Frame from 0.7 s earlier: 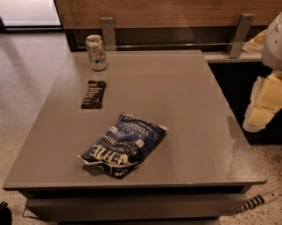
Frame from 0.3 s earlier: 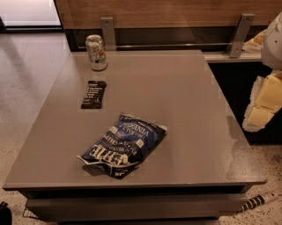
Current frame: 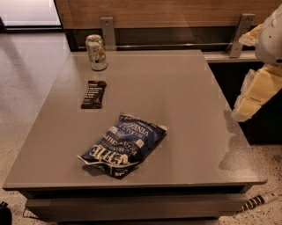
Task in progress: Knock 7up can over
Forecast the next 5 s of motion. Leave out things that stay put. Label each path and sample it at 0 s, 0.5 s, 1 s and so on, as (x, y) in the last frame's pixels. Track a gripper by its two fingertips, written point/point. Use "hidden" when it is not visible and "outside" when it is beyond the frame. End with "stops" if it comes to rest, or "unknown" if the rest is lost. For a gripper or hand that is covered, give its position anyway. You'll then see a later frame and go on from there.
robot gripper with yellow fingers: (237, 117)/(240, 40) (210, 107)/(224, 39) (177, 84)/(202, 26) (159, 73)/(188, 22) (149, 67)/(180, 20) (138, 64)/(169, 21) (117, 60)/(149, 26) (100, 58)/(131, 31) (88, 59)/(119, 36) (83, 59)/(114, 36) (81, 59)/(112, 36)

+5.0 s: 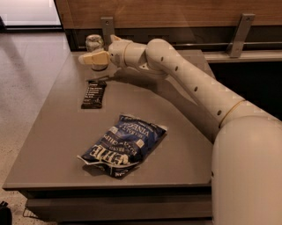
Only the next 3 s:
silver 7up can: (97, 53) (95, 53) (94, 54) (92, 54) (91, 54) (87, 50) (84, 39)
robot gripper with yellow fingers: (81, 59)/(112, 36) (81, 56)/(105, 39) (82, 53)/(98, 41) (82, 52)/(93, 43) (80, 52)/(91, 43) (76, 47)/(88, 38) (73, 36)/(85, 26)

